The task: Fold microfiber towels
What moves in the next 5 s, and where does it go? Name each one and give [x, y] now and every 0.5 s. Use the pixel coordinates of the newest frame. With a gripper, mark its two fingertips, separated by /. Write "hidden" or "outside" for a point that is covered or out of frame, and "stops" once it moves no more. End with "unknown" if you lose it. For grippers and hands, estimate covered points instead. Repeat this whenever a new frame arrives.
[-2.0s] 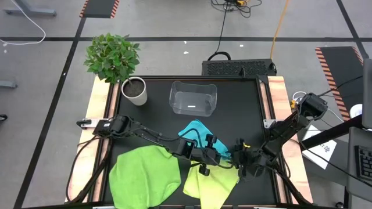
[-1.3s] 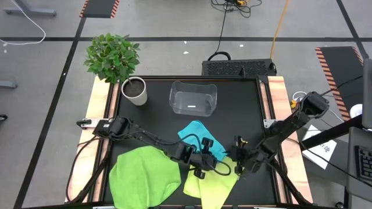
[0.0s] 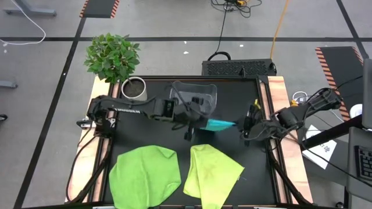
blue microfiber towel: [214, 125] [203, 144] [199, 149] [200, 146] [199, 145] [200, 142] [202, 139] stops
left gripper: [208, 122]/[206, 124] [201, 157]/[200, 160] [197, 165]/[196, 168] [194, 159]/[193, 162] [188, 151]/[187, 156] [184, 142]/[182, 151] [180, 134]/[177, 147] [183, 134]/[181, 148] [186, 135]/[185, 149] stops
right gripper: [234, 122]/[234, 124] [223, 149]/[224, 151] [217, 153]/[217, 155] [210, 138]/[211, 140] [208, 134]/[210, 136] [208, 129]/[211, 135] [209, 123]/[213, 134] [203, 128]/[209, 140] [197, 133]/[205, 147] [196, 147]/[205, 150] [194, 147]/[202, 148]

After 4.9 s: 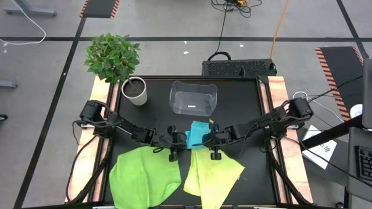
blue microfiber towel: [201, 136] [203, 146] [209, 158] [213, 165] [213, 165] [214, 165] [214, 165] [216, 165] [218, 165] stops
yellow microfiber towel: [212, 175] [212, 175] [214, 177] [215, 179] [215, 179] [215, 179] [215, 179] [216, 179] stops
left gripper: [188, 135]/[187, 149] [187, 143]/[187, 153] [187, 145]/[187, 153] [188, 154]/[187, 160] [194, 166]/[193, 171] [203, 167]/[201, 173] [203, 165]/[202, 173] [203, 164]/[202, 170] [205, 161]/[203, 164] stops
right gripper: [192, 145]/[202, 146] [200, 154]/[203, 155] [213, 160]/[213, 166] [217, 165]/[218, 175] [212, 165]/[216, 176] [214, 162]/[216, 173] [212, 164]/[215, 174] [209, 165]/[213, 175] [207, 163]/[212, 171] [205, 162]/[210, 168] [203, 163]/[207, 168]

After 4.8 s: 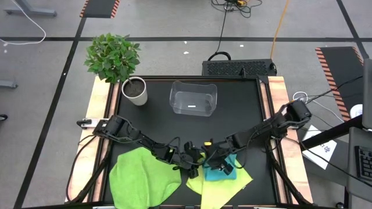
blue microfiber towel: [220, 166] [220, 166] [220, 166] [219, 166] [218, 167] [213, 169] stops
left gripper: [205, 161]/[204, 164] [205, 161]/[204, 164] [205, 160]/[204, 163] [204, 158]/[203, 161] [203, 156]/[201, 159] stops
right gripper: [203, 163]/[208, 168] [202, 164]/[206, 168] [201, 164]/[204, 168] [200, 165]/[204, 169] [200, 168]/[203, 171] [201, 173]/[205, 177] [196, 165]/[200, 169] [197, 157]/[199, 159] [201, 154]/[202, 156] stops

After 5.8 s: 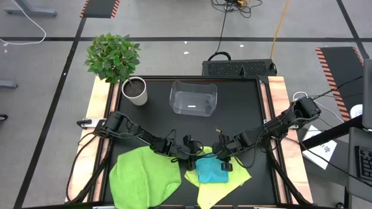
right gripper: [203, 155]/[204, 157] [203, 153]/[204, 155] [204, 153]/[205, 155] [205, 154]/[206, 157] [204, 155]/[205, 157] [204, 156]/[206, 158] [207, 157]/[208, 159] [212, 157]/[214, 160] [219, 154]/[222, 160] [222, 153]/[225, 160] [223, 153]/[226, 160]

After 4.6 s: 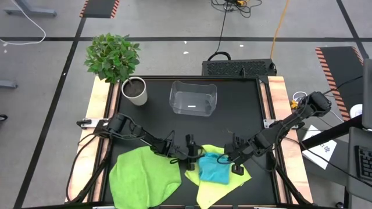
left gripper: [204, 151]/[203, 156] [203, 145]/[201, 157] [199, 159]/[195, 171] [202, 160]/[199, 169] [205, 162]/[204, 167] [204, 165]/[203, 171] [202, 167]/[201, 176] [201, 170]/[199, 180] [200, 170]/[198, 181] [199, 171]/[198, 181] [201, 171]/[201, 181]
right gripper: [223, 153]/[226, 160] [223, 153]/[226, 160] [223, 154]/[226, 161] [223, 154]/[226, 161] [223, 156]/[225, 162] [222, 161]/[225, 167] [222, 169]/[223, 177] [221, 175]/[223, 184] [221, 173]/[222, 181] [220, 171]/[222, 177] [220, 171]/[221, 176]

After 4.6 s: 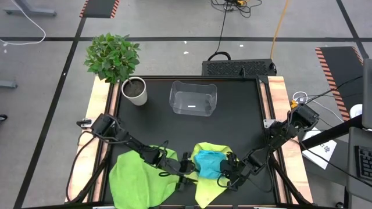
left gripper: [199, 171]/[198, 181] [201, 171]/[201, 181] [204, 171]/[205, 180] [208, 172]/[208, 175] [207, 173]/[208, 176] [204, 169]/[204, 173] [201, 161]/[201, 166] [199, 156]/[198, 161] [201, 162]/[199, 168] [206, 163]/[205, 167] [209, 161]/[208, 163]
right gripper: [220, 171]/[221, 176] [220, 171]/[221, 176] [221, 171]/[222, 176] [225, 173]/[226, 177] [228, 171]/[228, 175] [227, 165]/[229, 171] [225, 159]/[228, 166] [224, 153]/[228, 163] [222, 154]/[227, 164] [220, 155]/[224, 165] [217, 157]/[219, 164]

